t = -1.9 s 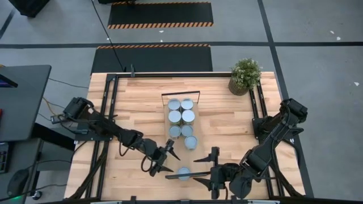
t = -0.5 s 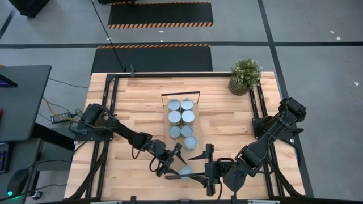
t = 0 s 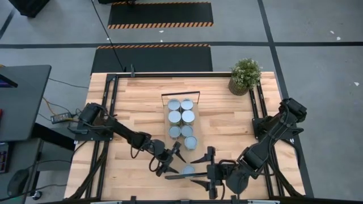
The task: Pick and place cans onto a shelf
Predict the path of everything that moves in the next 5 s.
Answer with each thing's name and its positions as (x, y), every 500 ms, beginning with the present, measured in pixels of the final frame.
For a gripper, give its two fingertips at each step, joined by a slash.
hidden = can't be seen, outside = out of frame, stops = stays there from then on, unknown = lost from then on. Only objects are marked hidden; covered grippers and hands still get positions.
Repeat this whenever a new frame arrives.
silver metal can: (188, 172) (188, 172) (188, 172) (188, 172) (188, 172) (188, 171) (188, 168) (187, 165) stops
robot's left gripper: (186, 162)/(179, 173) (181, 159)/(175, 169) (181, 158)/(175, 169) (181, 158)/(175, 169) (181, 158)/(175, 169) (181, 158)/(175, 169) (179, 157)/(174, 168) (181, 160)/(176, 171) (184, 156)/(180, 168) (185, 154)/(181, 166) (185, 151)/(182, 162)
robot's right gripper: (190, 180)/(190, 163) (189, 199)/(188, 181) outside/(192, 196) outside/(185, 201) outside/(175, 197) (174, 203)/(174, 189) outside/(176, 200) outside outside/(191, 202) stops

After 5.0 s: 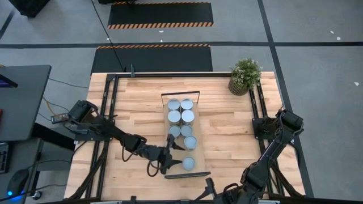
robot's left gripper: (185, 151)/(182, 162) (186, 147)/(185, 156) (191, 155)/(190, 160) (196, 155)/(195, 161) (199, 155)/(197, 160) (203, 156)/(202, 160) (201, 147)/(202, 156) (186, 140)/(188, 150) (175, 136)/(175, 149) (161, 124)/(161, 138) (152, 122)/(152, 134)
robot's right gripper: outside/(193, 203) outside/(191, 199) outside/(192, 197) outside/(194, 191) outside/(194, 190) outside/(193, 190) outside/(194, 191) (198, 201)/(194, 183) (197, 184)/(194, 167) (197, 159)/(196, 144) (212, 140)/(211, 126)

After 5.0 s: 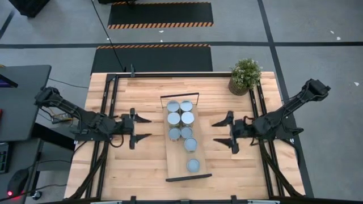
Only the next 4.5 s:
robot's left gripper: (152, 122)/(152, 134) (146, 106)/(148, 113) (139, 104)/(139, 106) (137, 110)/(137, 110) stops
robot's right gripper: (212, 140)/(211, 126) (219, 122)/(219, 110) (226, 108)/(228, 98) (232, 101)/(234, 92) (230, 99)/(234, 92) stops

